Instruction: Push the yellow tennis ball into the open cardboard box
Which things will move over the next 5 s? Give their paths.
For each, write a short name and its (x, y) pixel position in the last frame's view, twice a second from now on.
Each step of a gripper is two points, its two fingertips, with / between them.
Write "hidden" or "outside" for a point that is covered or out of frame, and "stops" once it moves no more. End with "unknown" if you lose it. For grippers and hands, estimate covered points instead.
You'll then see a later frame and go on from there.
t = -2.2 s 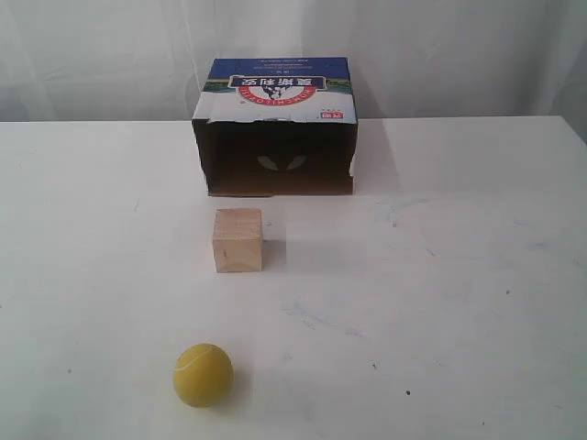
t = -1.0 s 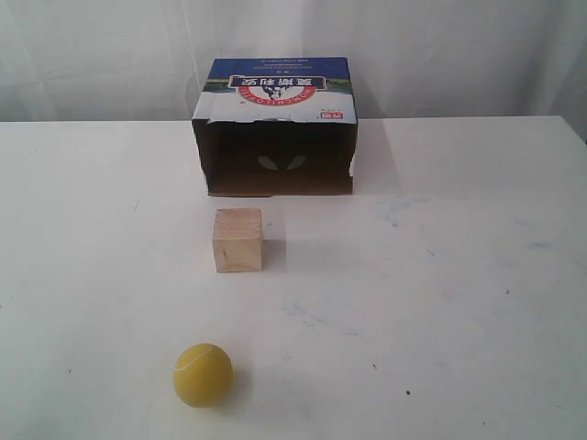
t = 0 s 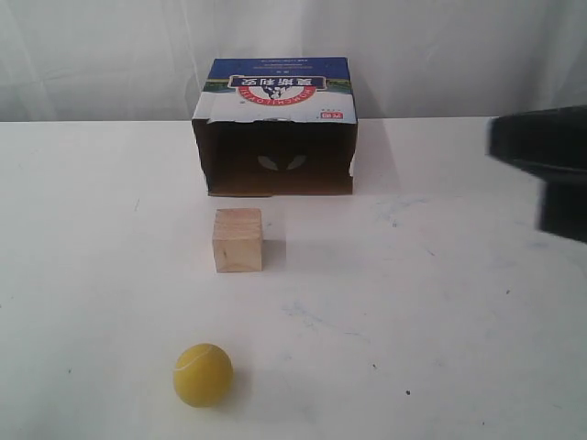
yellow tennis ball: (203, 375) (203, 375) (203, 375) (207, 376) (223, 377) (229, 368) (250, 364) (261, 359) (275, 353) (322, 341) (368, 330)
robot's right gripper: (474, 140)/(474, 140) (211, 295)/(211, 295) (143, 363)/(143, 363) (150, 382)/(150, 382) (189, 389)/(189, 389) (242, 373)/(242, 373) (252, 307)/(252, 307) (222, 333)/(222, 333) (259, 329)/(259, 329) (331, 284)/(332, 284) (405, 313)/(405, 313)

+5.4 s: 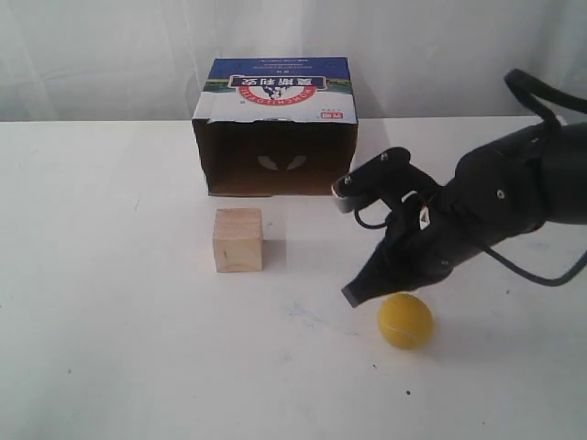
yellow tennis ball: (405, 321) (384, 327) (364, 332) (348, 329) (345, 310) (355, 294) (378, 289) (396, 289) (414, 291) (400, 279) (387, 268)
robot's right gripper: (382, 273)/(382, 273) (402, 282)/(402, 282) (358, 329)/(358, 329) (344, 325)/(344, 325) (330, 249)/(330, 249) (348, 262)/(348, 262) (356, 303)/(356, 303) (380, 241)/(380, 241) (415, 265)/(415, 265) (399, 265)/(399, 265) (380, 181)/(380, 181)

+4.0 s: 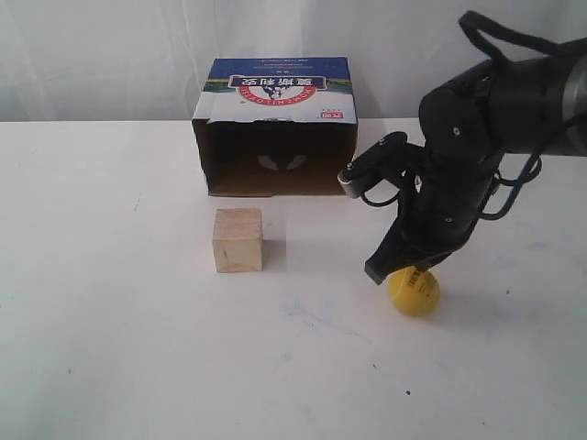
yellow tennis ball: (414, 291) (400, 279) (387, 268) (375, 258) (364, 248) (353, 238) (342, 226) (319, 201) (273, 147) (238, 135) (268, 147)
robot's right gripper: (415, 265)/(415, 265) (399, 265)/(399, 265) (380, 181)/(380, 181) (385, 249)/(385, 249) (361, 247)/(361, 246) (352, 231)/(352, 231) (353, 210)/(353, 210) (339, 248)/(339, 248) (307, 124)/(307, 124) (357, 216)/(358, 216) (407, 198)/(407, 198)

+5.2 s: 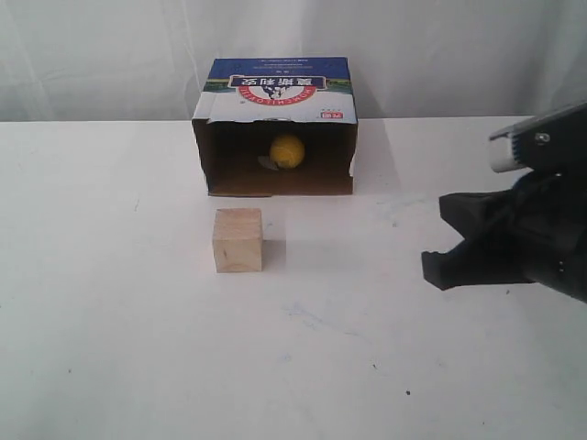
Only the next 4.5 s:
yellow tennis ball: (287, 151) (287, 146) (279, 139) (264, 128) (253, 119) (247, 120) (245, 124) (245, 129) (245, 133) (244, 138)
robot's right gripper: (443, 202)/(443, 202) (548, 238)/(548, 238) outside outside stops

